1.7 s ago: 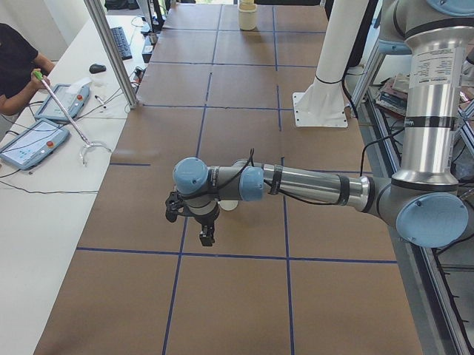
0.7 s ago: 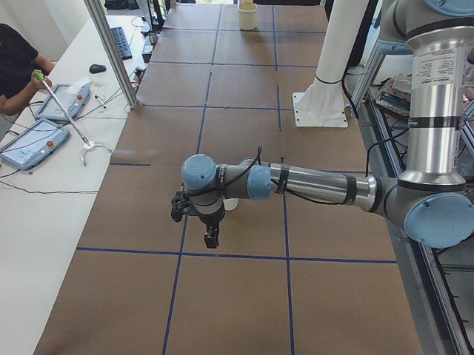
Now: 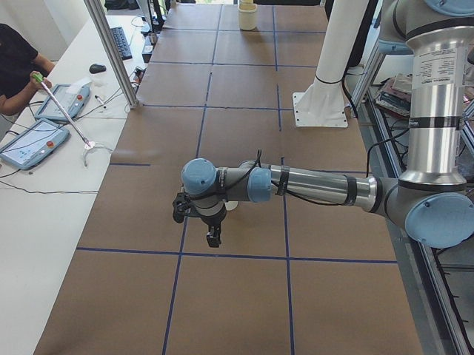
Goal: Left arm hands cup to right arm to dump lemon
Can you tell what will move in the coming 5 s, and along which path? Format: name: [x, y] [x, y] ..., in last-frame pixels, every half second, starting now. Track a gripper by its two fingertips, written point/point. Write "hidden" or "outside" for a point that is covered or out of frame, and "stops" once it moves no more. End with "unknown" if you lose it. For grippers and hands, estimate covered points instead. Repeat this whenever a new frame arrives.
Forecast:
white cup with handle: [228, 200] [228, 200] [228, 200] [228, 200] [227, 198] [226, 186] [226, 144] [226, 103] [225, 79] [222, 73] [219, 68]
robot's left gripper: [218, 242]/[221, 217] [216, 233]/[222, 209] [216, 218]/[222, 197] [223, 209]/[228, 189] [223, 215]/[227, 199] [222, 189]/[222, 188] [226, 129]/[226, 128] [232, 91]/[232, 90] [226, 80]/[225, 79] [222, 72]/[222, 72] [224, 68]/[223, 68]
robot's right gripper: [257, 7]/[256, 2] [257, 8]/[256, 3] [257, 9]/[255, 4] [258, 9]/[256, 5] [259, 9]/[257, 6] [259, 9]/[255, 6] [251, 16]/[248, 14] [239, 28]/[238, 27] [238, 41]/[236, 39] [242, 52]/[238, 48] [247, 58]/[240, 50]

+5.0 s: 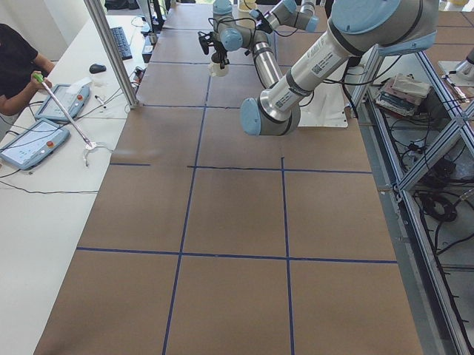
white cup with handle: [218, 68] [224, 65] [230, 61] [234, 58] [236, 56] [236, 55] [235, 51] [233, 47] hidden hidden hidden
robot's left gripper: [224, 68]/[224, 68] [228, 67]/[228, 66] [232, 64]/[231, 63] [238, 59]/[238, 58] [241, 57]/[241, 56] [243, 53]/[242, 52] [243, 48]/[240, 33] [239, 52]/[236, 36] [234, 56]/[230, 39] stops
robot's right gripper: [247, 58]/[240, 50] [245, 62]/[237, 52] [244, 62]/[236, 51] [243, 61]/[236, 50] [243, 61]/[236, 50] [242, 64]/[235, 54] [240, 63]/[234, 52] [237, 50]/[235, 41] [240, 29]/[239, 26] [241, 18]/[240, 17] [237, 13]/[237, 13]

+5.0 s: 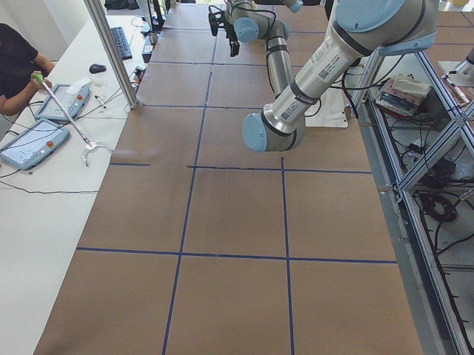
robot's right gripper: [237, 13]/[237, 12] [238, 4]/[241, 7] outside/[244, 4] outside/[249, 4] outside/[249, 2] outside outside outside outside outside outside

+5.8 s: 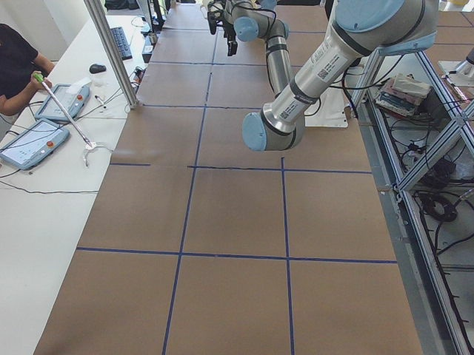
white cup with handle: [209, 10] [218, 29] [226, 48] [227, 51] [229, 54] [230, 57] [231, 58] [229, 55] [225, 49] [220, 96] [215, 147]
robot's left gripper: [230, 56]/[226, 39] [224, 58]/[220, 41] [228, 58]/[224, 42] [232, 58]/[228, 43] [236, 61]/[231, 48] [238, 62]/[234, 51] [237, 60]/[236, 57] [237, 59]/[237, 58] [227, 49]/[227, 48] [218, 77]/[218, 76] [213, 144]/[214, 144]
robot's right gripper: [211, 10]/[216, 18] [221, 36]/[222, 34] [231, 59]/[231, 51] [233, 66]/[232, 56] [233, 67]/[232, 55] [233, 67]/[232, 55] [235, 67]/[234, 55] [237, 71]/[235, 57] [237, 76]/[235, 61] [231, 69]/[229, 57] [226, 49]/[224, 39]

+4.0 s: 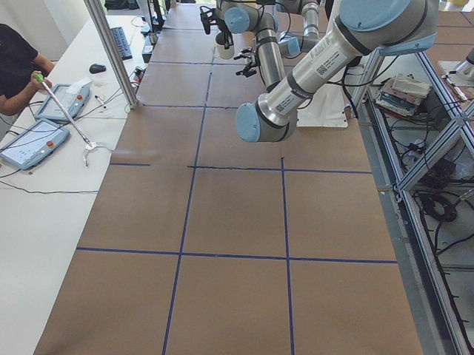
white cup with handle: [224, 49] [220, 100] [215, 150] [224, 183] [231, 200] stops
robot's left gripper: [226, 49]/[226, 48] [217, 81]/[217, 80] [213, 149]/[213, 148] [219, 192]/[219, 191] [224, 204]/[226, 199] [204, 218]/[210, 197] [206, 231]/[213, 206] [213, 235]/[219, 209] [214, 246]/[219, 220] [215, 242]/[220, 216] [215, 241]/[220, 216]
robot's right gripper: [237, 76]/[235, 62] [231, 68]/[228, 56] [226, 47]/[224, 38] [228, 36]/[226, 28] [230, 27]/[228, 21] [239, 16]/[236, 9] [250, 8]/[248, 4] [257, 8]/[256, 3] stops

